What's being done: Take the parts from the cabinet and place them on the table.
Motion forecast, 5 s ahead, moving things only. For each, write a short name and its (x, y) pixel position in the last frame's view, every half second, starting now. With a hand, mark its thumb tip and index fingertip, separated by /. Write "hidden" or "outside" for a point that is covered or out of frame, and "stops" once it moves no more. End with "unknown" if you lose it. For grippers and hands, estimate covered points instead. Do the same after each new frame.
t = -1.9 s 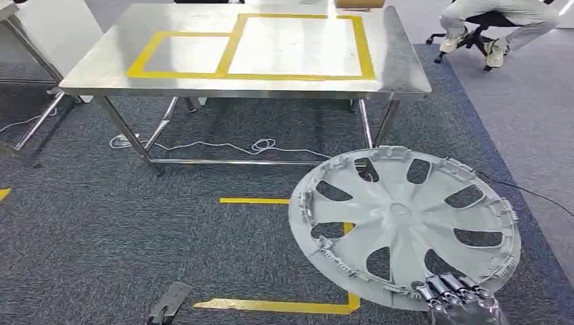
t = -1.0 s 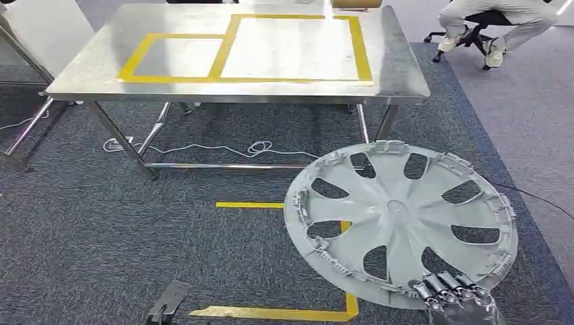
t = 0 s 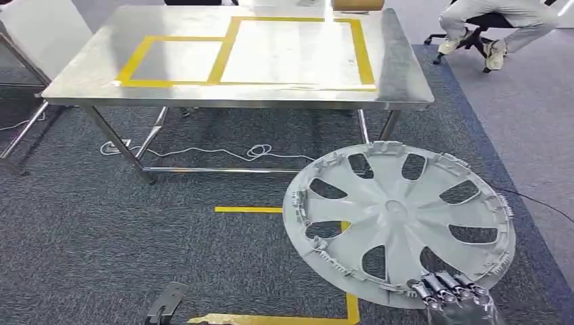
grey plastic wheel cover: (399, 224) (400, 223) (402, 223) (403, 223) (395, 224) (397, 222) (397, 225) (396, 221) (395, 216) (392, 210) (382, 196)
right robot hand: (425, 290)/(411, 283) (425, 289)/(411, 282) (425, 288)/(411, 280) (425, 286)/(411, 279) (422, 289)/(407, 282) (422, 288)/(408, 281) (422, 290)/(408, 283) (421, 286)/(407, 278) (419, 281)/(406, 274) (415, 273)/(402, 266) (403, 254)/(389, 247)

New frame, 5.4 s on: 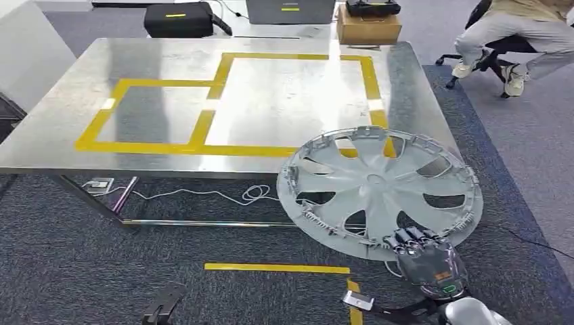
grey plastic wheel cover: (379, 193) (362, 174) (326, 167) (313, 168) (308, 171) (305, 172) (304, 172) (302, 172) (299, 172) (306, 172) (316, 168)
right robot hand: (399, 246)/(386, 239) (378, 223)/(365, 216) (346, 210)/(333, 204) (333, 209)/(320, 203) (327, 210)/(314, 204) (323, 210)/(310, 204) (321, 209)/(308, 203) (319, 209)/(306, 202) (317, 210)/(304, 204) (321, 208)/(309, 202) (330, 204)/(317, 198)

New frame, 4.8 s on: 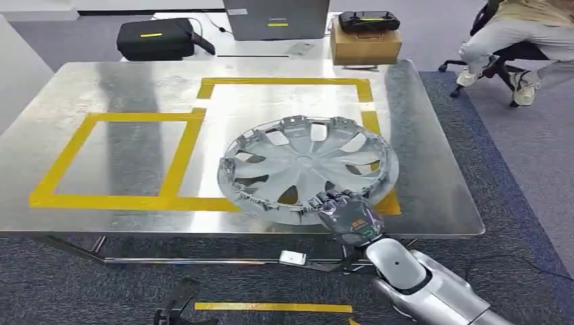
grey plastic wheel cover: (309, 170) (326, 164) (344, 159) (348, 158) (337, 154) (325, 156) (318, 158) (326, 156) (347, 152) (355, 151) (348, 151)
right robot hand: (324, 207)/(311, 201) (338, 200)/(325, 194) (352, 193)/(340, 186) (356, 191)/(343, 184) (347, 187)/(334, 180) (335, 188)/(323, 182) (328, 191)/(315, 185) (339, 189)/(326, 182) (360, 184)/(348, 178) (365, 183)/(352, 177) (355, 184)/(342, 178)

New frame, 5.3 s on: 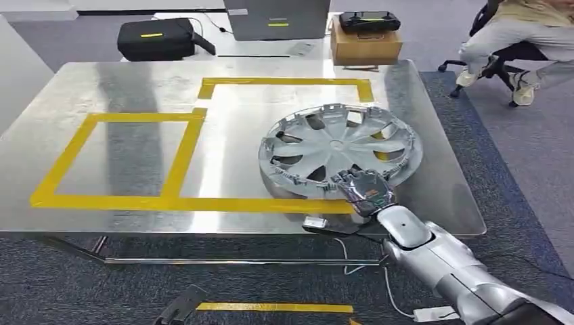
grey plastic wheel cover: (341, 151) (317, 153) (306, 154) (305, 155) (304, 157) (301, 162) (301, 162) (302, 162) (305, 163) stops
right robot hand: (346, 184)/(334, 178) (327, 185)/(314, 178) (318, 186)/(306, 181) (317, 189)/(304, 183) (315, 195)/(301, 182) (308, 216)/(293, 172) (312, 215)/(302, 170) (339, 208)/(337, 163) (433, 188)/(444, 142) outside outside

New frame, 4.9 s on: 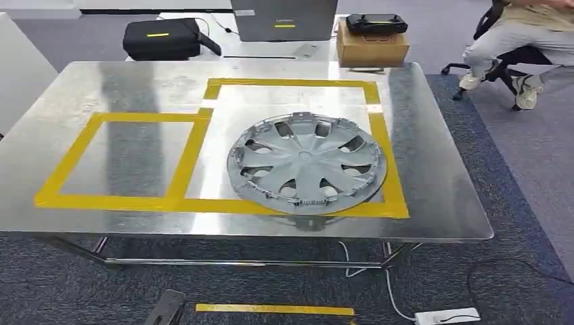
grey plastic wheel cover: (307, 164) (305, 164) (305, 164) (304, 164) (304, 164) (304, 164) (304, 164) (304, 164) (301, 162) (296, 157) (290, 153)

